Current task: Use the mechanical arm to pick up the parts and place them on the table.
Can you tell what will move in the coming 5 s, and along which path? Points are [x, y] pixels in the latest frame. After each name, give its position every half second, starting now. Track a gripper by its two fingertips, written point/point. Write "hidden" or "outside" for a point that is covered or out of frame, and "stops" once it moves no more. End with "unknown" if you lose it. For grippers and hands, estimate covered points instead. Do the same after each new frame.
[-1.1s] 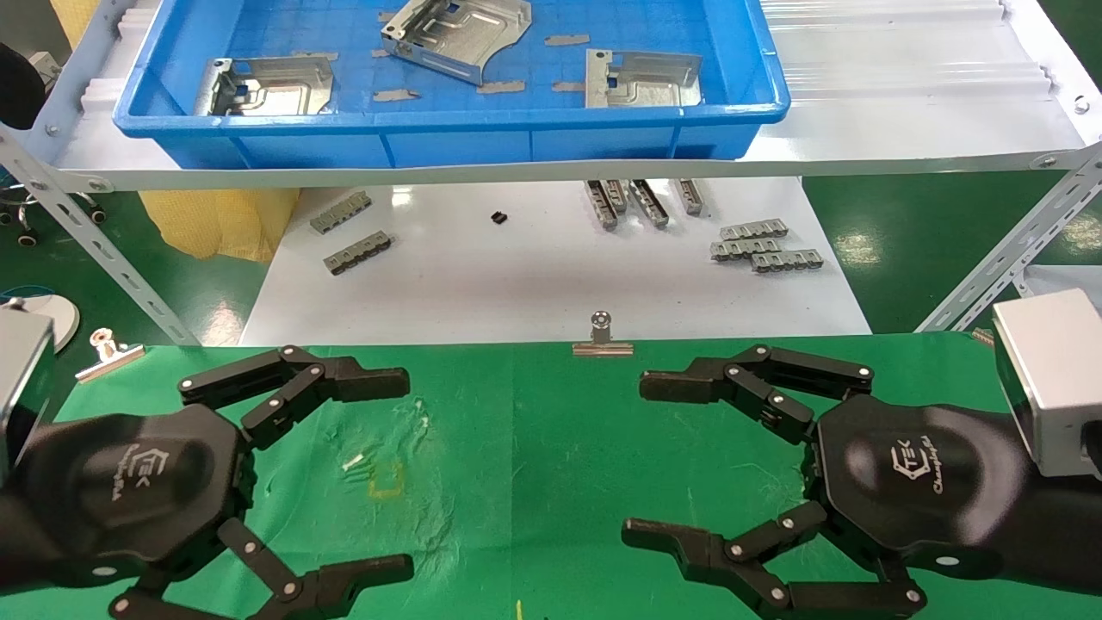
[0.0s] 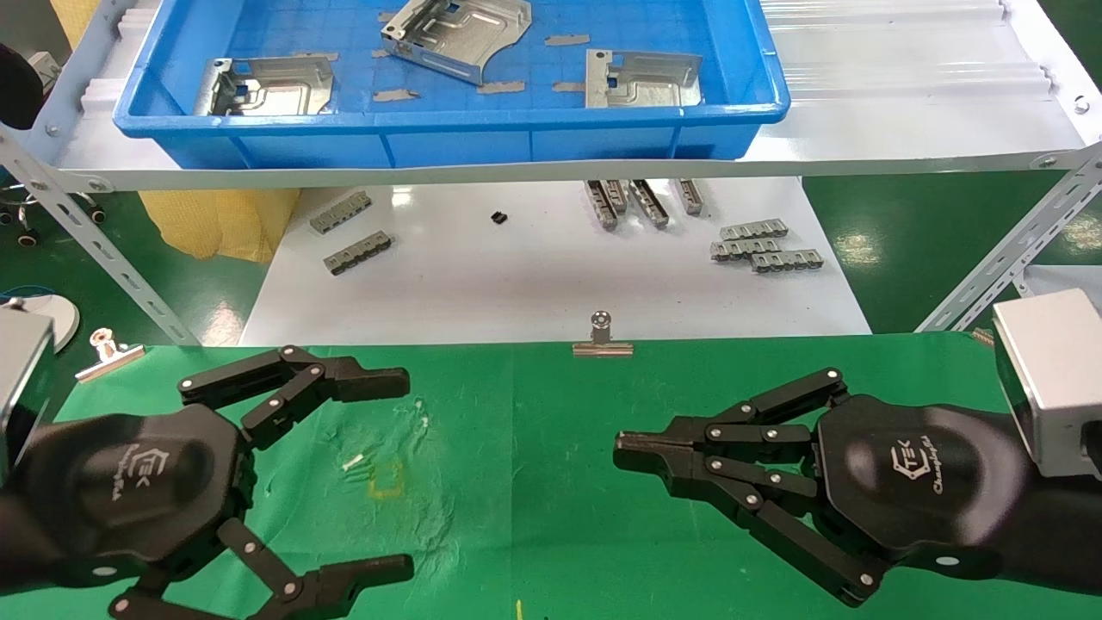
stamped silver metal bracket: [458, 33] [458, 33] [458, 33] [458, 33] [458, 33] [458, 28] [460, 5] [443, 0] [398, 269] [367, 522] [403, 499]
robot's left gripper: [414, 531]/[407, 382] [421, 308]/[391, 196] [474, 19]/outside outside [449, 12]/outside [436, 12]/outside outside outside [392, 201]/[388, 186] [379, 438]/[380, 425] [398, 440]/[398, 428]
robot's right gripper: [679, 455]/[679, 442] [679, 452]/[679, 445] [679, 452]/[679, 445] [679, 454]/[679, 443] [681, 471]/[683, 428] [693, 504]/[695, 403] [707, 525]/[707, 390] stops

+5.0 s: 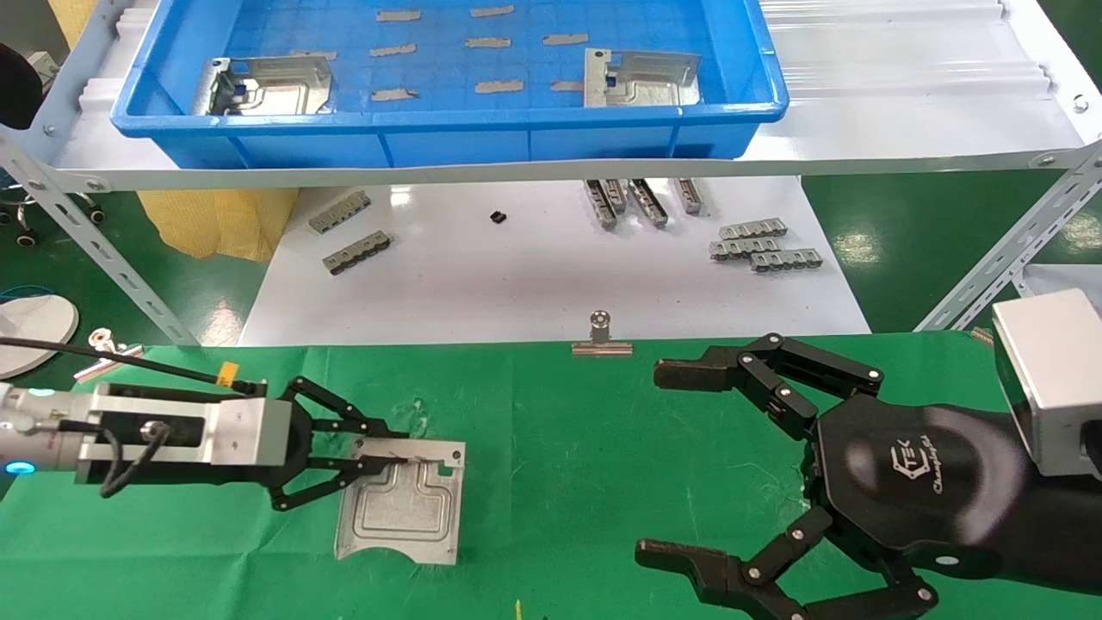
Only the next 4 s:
stamped silver metal bracket: [403, 499] [382, 465] stops
robot's left gripper: [398, 440]/[398, 428] [382, 418]/[382, 402] [388, 408]/[385, 368] [390, 413]/[381, 344] [401, 408]/[385, 324] [408, 411]/[389, 317] [411, 447]/[395, 334] [414, 538]/[408, 387] [413, 548]/[408, 392]

